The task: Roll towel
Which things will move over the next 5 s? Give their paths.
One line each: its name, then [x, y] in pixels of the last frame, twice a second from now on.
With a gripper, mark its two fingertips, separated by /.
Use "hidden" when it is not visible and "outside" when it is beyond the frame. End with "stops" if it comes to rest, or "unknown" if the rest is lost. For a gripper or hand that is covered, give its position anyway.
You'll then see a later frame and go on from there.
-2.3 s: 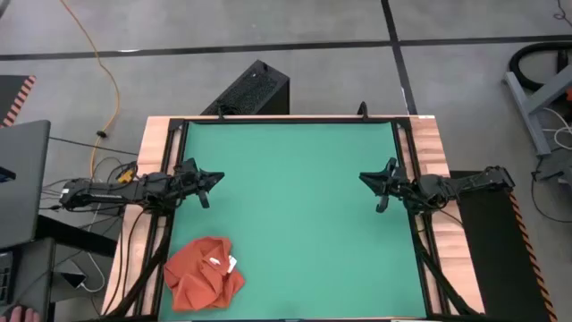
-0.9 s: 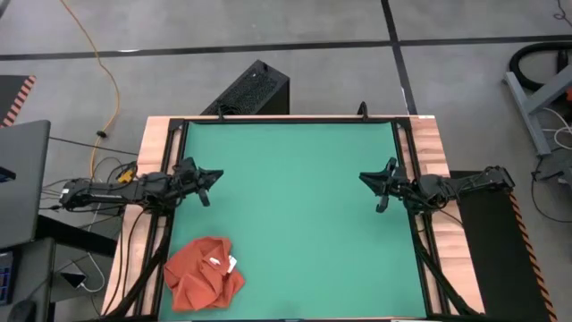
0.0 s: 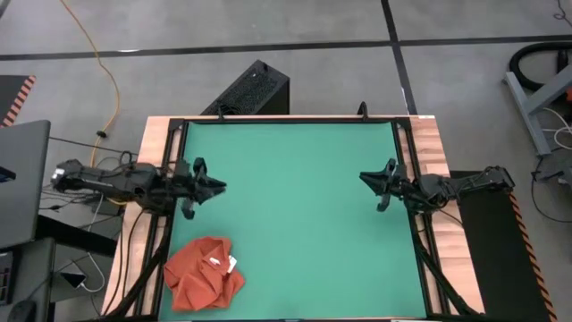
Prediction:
orange towel: [202, 275] [202, 275] [202, 275] [202, 275] [202, 275] [202, 275] [202, 275] [202, 274] [203, 274] [226, 265] [272, 237]
robot's left gripper: [227, 186]/[226, 190] [224, 242]/[224, 247] [222, 266]/[222, 272] [223, 267]/[223, 273] [234, 269]/[233, 275] [231, 274]/[230, 279] [223, 266]/[223, 272] [223, 261]/[223, 266] [228, 257]/[228, 257] [276, 217]/[276, 217] [310, 190]/[310, 190]
robot's right gripper: [359, 176]/[360, 173] [359, 177]/[360, 174] [359, 178]/[360, 174] [359, 178]/[359, 174] [359, 178]/[359, 174] [359, 178]/[359, 174] [359, 178]/[359, 175] [358, 178]/[359, 175] [359, 177]/[360, 174] [361, 181]/[361, 177] [362, 191]/[361, 187]

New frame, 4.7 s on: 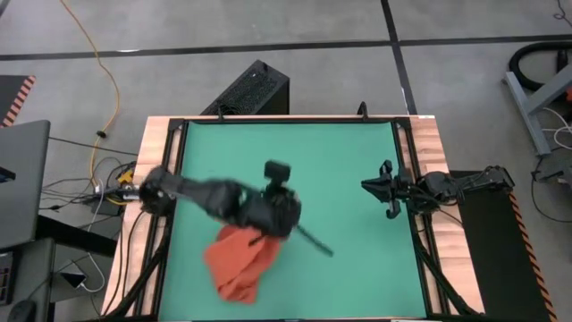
orange towel: [242, 259] [282, 231] [280, 241] [279, 242] [276, 247] [276, 247] [276, 246] [276, 246] [276, 245] [285, 215] [295, 184]
robot's left gripper: [295, 189]/[295, 189] [298, 234]/[298, 234] [253, 251]/[253, 251] [249, 262]/[249, 262] [243, 271]/[243, 271] [242, 271]/[242, 271] [241, 268]/[241, 268] [242, 268]/[242, 268] [242, 266]/[242, 266] [242, 258]/[242, 258] [258, 223]/[258, 223]
robot's right gripper: [362, 186]/[361, 182] [360, 192]/[359, 188] [350, 208]/[349, 204] [306, 236]/[305, 232] [286, 241]/[279, 233] [288, 242]/[275, 233] [284, 242]/[273, 234] [284, 243]/[274, 235] [291, 240]/[283, 235] [286, 218]/[285, 218] [303, 152]/[303, 152]

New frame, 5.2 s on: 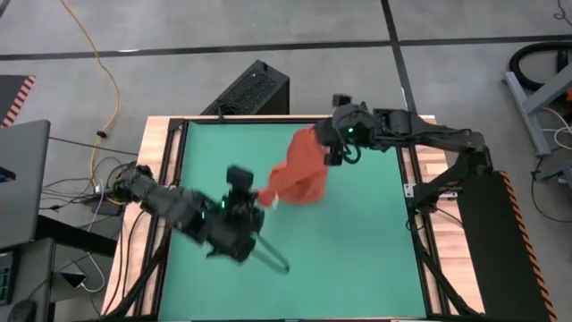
orange towel: [299, 172] [309, 163] [319, 155] [328, 154] [332, 186] [333, 196] stops
robot's left gripper: [260, 191]/[260, 191] [230, 94]/[230, 94] [234, 95]/[234, 95] [279, 154]/[279, 154] [287, 180]/[287, 180] [300, 186]/[300, 187] [319, 166]/[315, 174] [325, 171]/[321, 177] [326, 170]/[321, 176] [324, 174]/[319, 180] [316, 178]/[313, 183]
robot's right gripper: [317, 125]/[317, 125] [339, 80]/[339, 80] [345, 92]/[345, 92] [345, 146]/[345, 146] [342, 228]/[342, 228] [349, 248]/[349, 248] [348, 252]/[348, 252] stops

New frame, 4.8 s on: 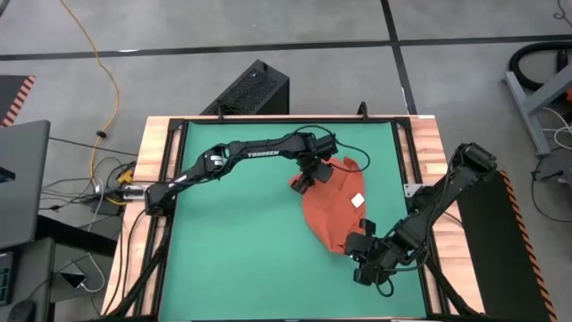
orange towel: [333, 200] [324, 196] [313, 189] [303, 152] [319, 116] [321, 145] [313, 177] [312, 182] [312, 187] stops
robot's left gripper: [320, 177]/[316, 183] [313, 178]/[313, 178] [299, 160]/[299, 160] [278, 105]/[278, 105] [281, 67]/[281, 67] [278, 129]/[278, 129] [263, 197]/[263, 197] [272, 207]/[271, 217] [297, 178]/[296, 189] [311, 185]/[306, 195] [311, 189]/[305, 197]
robot's right gripper: [346, 256]/[346, 255] [346, 255]/[346, 255] [351, 219]/[352, 218] [355, 152]/[356, 152] [374, 96]/[374, 96] [352, 158]/[352, 158] [338, 217]/[338, 217] [333, 243]/[333, 243] [333, 247]/[333, 247] stops

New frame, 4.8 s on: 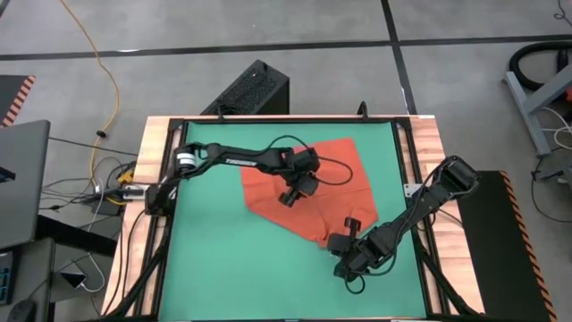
orange towel: [312, 189] [312, 189] [311, 188] [310, 188] [306, 194] [303, 201] stops
robot's left gripper: [314, 187]/[308, 195] [308, 191]/[303, 198] [305, 189]/[305, 190] [282, 205]/[282, 205] [259, 246]/[259, 246] [257, 250]/[257, 250] [254, 242]/[254, 242] [255, 246]/[255, 246] [258, 242]/[258, 242] stops
robot's right gripper: [332, 248]/[332, 248] [333, 247]/[333, 247] [333, 248]/[333, 247] [332, 248]/[332, 248] [332, 251]/[332, 251] [330, 262]/[330, 254] [350, 246]/[351, 235] [352, 224]/[353, 214] [351, 227]/[352, 218] [352, 236]/[352, 227] [349, 234]/[349, 234]

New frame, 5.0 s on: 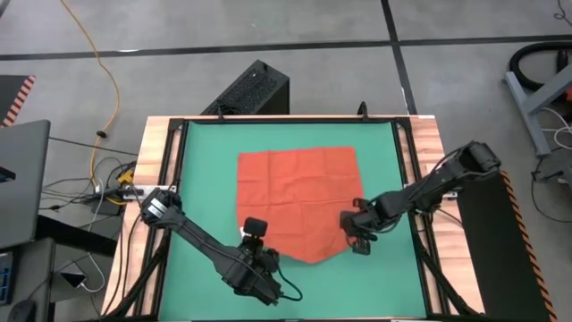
orange towel: [300, 203] [300, 203] [300, 203] [300, 204] [300, 206] [300, 207] [301, 210] [302, 213] stops
robot's right gripper: [349, 234]/[349, 234] [347, 240]/[347, 239] [351, 229]/[354, 217] [350, 231]/[352, 219] [351, 225]/[351, 224] [349, 241]/[349, 237] [352, 268]/[351, 259] [342, 259]/[340, 247] stops

